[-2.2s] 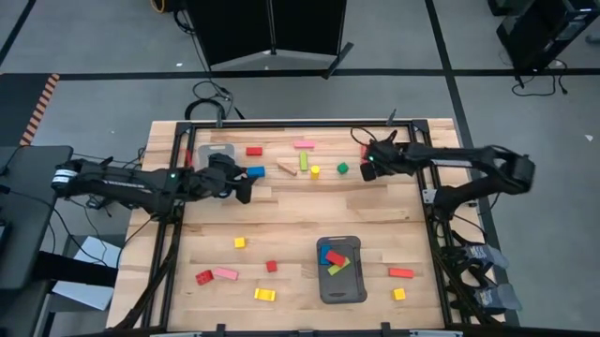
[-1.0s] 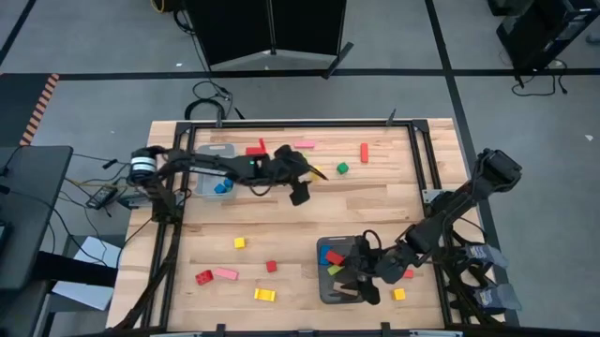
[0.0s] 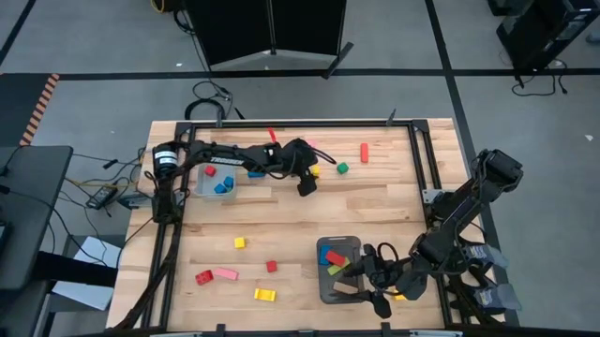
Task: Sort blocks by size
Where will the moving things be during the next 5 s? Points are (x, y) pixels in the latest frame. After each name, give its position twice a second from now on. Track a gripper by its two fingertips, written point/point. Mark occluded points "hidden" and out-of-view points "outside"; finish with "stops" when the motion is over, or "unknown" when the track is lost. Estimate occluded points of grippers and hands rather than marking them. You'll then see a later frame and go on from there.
yellow cylinder: (314, 170) (315, 171) (316, 171) (318, 169) (323, 196) (329, 259) (334, 274) (339, 274) stops
green cube: (342, 168) (342, 168) (342, 168) (342, 168) (342, 168) (342, 168) (342, 168) (342, 168) (342, 168) (342, 168) (310, 166)
robot's left gripper: (312, 162)/(318, 177) (315, 164)/(321, 179) (319, 166)/(324, 177) (319, 168)/(322, 174) (332, 190)/(333, 198) (340, 264)/(338, 274) (343, 275)/(342, 285) (344, 259)/(342, 286) (293, 234)/(294, 259) (258, 217)/(258, 241) (258, 218)/(258, 242)
robot's right gripper: (347, 297)/(345, 277) (346, 295)/(344, 275) (345, 294)/(343, 274) (344, 293)/(342, 274) (352, 268)/(351, 248) (369, 222)/(374, 202) (361, 220)/(367, 202) (346, 187)/(355, 173) (344, 176)/(354, 165) (339, 175)/(348, 166) (335, 173)/(340, 167)

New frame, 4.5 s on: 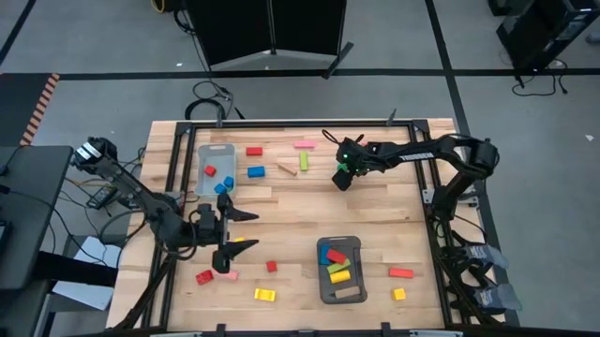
green cube: (342, 168) (310, 166) (278, 164) (246, 165) (223, 174) (226, 180) stops
robot's left gripper: (258, 217)/(258, 241) (258, 218)/(258, 242) (243, 203)/(243, 226) (231, 206)/(227, 230) (227, 204)/(222, 228) (232, 204)/(232, 226) (250, 230)/(251, 247) (233, 256)/(233, 274) (230, 263)/(230, 281) (233, 271)/(233, 277) (260, 250)/(261, 257)
robot's right gripper: (339, 175)/(348, 166) (335, 173)/(340, 167) (294, 162)/(299, 157) (235, 166)/(239, 159) (213, 178)/(216, 170) (220, 165)/(227, 148) (294, 160)/(299, 147) (329, 163)/(334, 150) (331, 172)/(337, 158) (336, 176)/(342, 162) (349, 179)/(355, 165)

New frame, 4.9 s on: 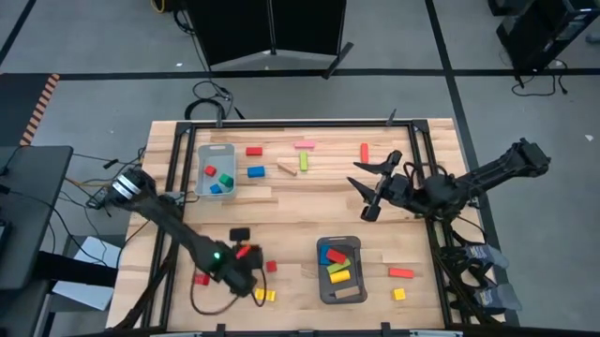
yellow cube: (398, 294) (398, 294) (398, 294) hidden hidden hidden hidden (346, 242) (290, 184) (242, 169) (228, 179)
robot's left gripper: (252, 256)/(252, 263) (322, 241)/(322, 249) (347, 256)/(346, 263) (352, 235)/(350, 262) (336, 217)/(335, 241) (323, 210)/(322, 233) (309, 203)/(307, 227) (269, 193)/(267, 219) (244, 208)/(240, 233) (232, 202)/(227, 228) (233, 203)/(228, 228)
robot's right gripper: (347, 178)/(353, 163) (350, 195)/(355, 180) (357, 244)/(356, 226) (385, 290)/(380, 269) (400, 311)/(398, 289) (400, 306)/(399, 284) (399, 302)/(398, 293) (362, 264)/(363, 255) (279, 187)/(282, 178) (236, 173)/(239, 166) (216, 179)/(220, 167)

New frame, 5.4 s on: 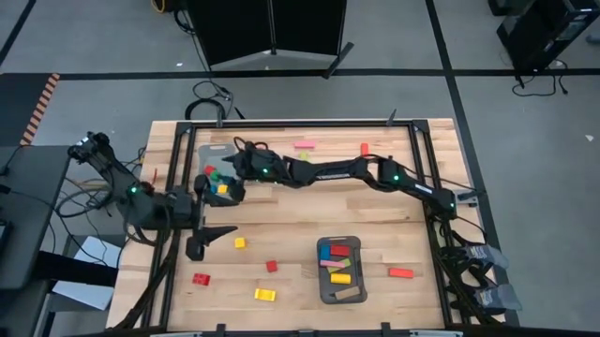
yellow cube: (239, 242) (239, 242) hidden hidden hidden hidden hidden hidden (228, 169) stops
long red block: (364, 153) (364, 153) (364, 153) (364, 153) (364, 153) (364, 153) hidden hidden hidden hidden (345, 183)
robot's left gripper: (239, 204)/(237, 227) (241, 219)/(245, 238) (239, 237)/(243, 256) (238, 231)/(242, 251) (241, 231)/(243, 239) (227, 170)/(233, 176) (212, 168)/(221, 172) (229, 161)/(246, 172) (255, 194)/(260, 213) (256, 243)/(256, 264) (242, 257)/(245, 277)
robot's right gripper: (216, 175)/(221, 159) (284, 176)/(288, 163) (328, 199)/(329, 181) (331, 213)/(332, 195) (331, 212)/(332, 195) (336, 203)/(341, 188) (354, 164)/(367, 156) (358, 155)/(373, 151) (358, 158)/(369, 155) (362, 155)/(367, 153) (341, 187)/(343, 182)

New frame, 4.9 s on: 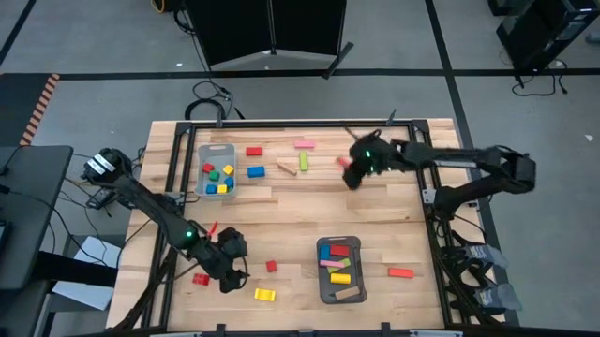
red studded brick: (201, 279) (201, 279) hidden hidden hidden hidden hidden (218, 160) stops
long red block: (345, 164) (346, 260) (352, 278) stops
robot's left gripper: (248, 255)/(250, 276) (218, 259)/(219, 281) (200, 266)/(200, 289) (201, 269)/(200, 290) (209, 257)/(210, 266) (215, 176)/(223, 181) (215, 162)/(226, 168) (210, 156)/(229, 165) (221, 158)/(235, 168) (229, 163)/(241, 175) (239, 170)/(253, 183)
robot's right gripper: (344, 170)/(348, 166) (350, 266)/(348, 258) (342, 270)/(340, 252) (337, 259)/(333, 240) (336, 243)/(333, 225) (330, 216)/(332, 200) (319, 192)/(326, 178) (290, 176)/(297, 162) (285, 177)/(292, 165) (288, 177)/(291, 171) (291, 174)/(292, 171)

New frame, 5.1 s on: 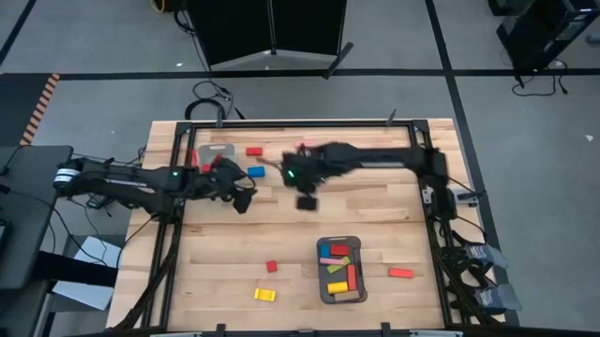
red cube: (271, 266) (271, 266) (271, 266) (271, 266) hidden hidden hidden hidden hidden (214, 179) (214, 179)
robot's left gripper: (245, 177)/(257, 190) (268, 213)/(270, 233) (272, 249)/(268, 271) (273, 255)/(274, 277) (265, 250)/(265, 259) (225, 182)/(230, 189) (200, 173)/(209, 178) (240, 178)/(249, 195) (258, 205)/(261, 221) (258, 213)/(260, 229) (259, 211)/(262, 228)
robot's right gripper: (299, 186)/(300, 182) (352, 263)/(352, 258) (344, 276)/(343, 252) (339, 275)/(338, 253) (338, 270)/(336, 251) (334, 261)/(333, 244) (339, 239)/(341, 220) (387, 266)/(390, 246) (397, 275)/(402, 259) (394, 278)/(397, 260) (394, 274)/(395, 265)

